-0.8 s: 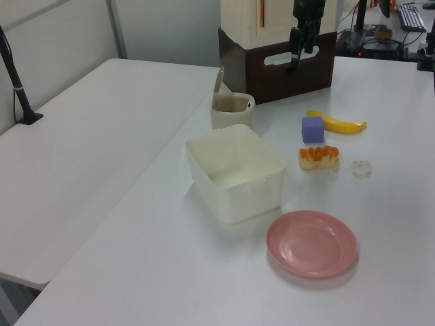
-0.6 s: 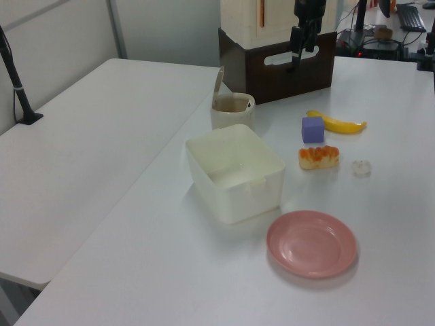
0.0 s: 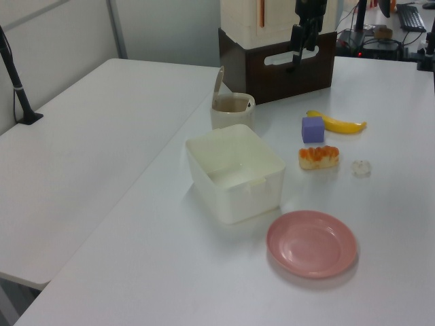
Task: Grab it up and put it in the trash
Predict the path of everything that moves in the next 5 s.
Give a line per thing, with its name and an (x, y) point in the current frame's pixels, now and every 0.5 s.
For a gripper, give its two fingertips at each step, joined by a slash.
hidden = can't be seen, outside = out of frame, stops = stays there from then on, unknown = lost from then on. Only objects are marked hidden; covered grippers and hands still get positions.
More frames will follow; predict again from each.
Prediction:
gripper: (310, 51)/(297, 63) (310, 52)/(297, 64) (313, 64)/(301, 77) (320, 96)/(313, 110) (321, 101)/(316, 116) (323, 112)/(321, 127) (349, 147)/(354, 164) (356, 166)/(361, 177) (351, 163)/(351, 163) (346, 139)/(350, 147) (360, 154)/(371, 170)

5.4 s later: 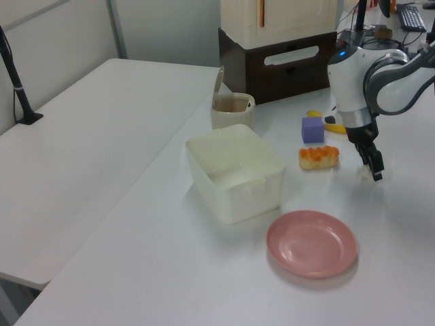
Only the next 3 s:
crumpled white paper ball: (368, 171) (357, 159) (308, 105) (255, 82) hidden hidden hidden
gripper: (369, 167)/(379, 179) (368, 171)/(370, 174) (314, 106)/(315, 110) (255, 87)/(253, 89) (250, 74)/(240, 81) (263, 69)/(248, 80) (318, 66)/(306, 79)

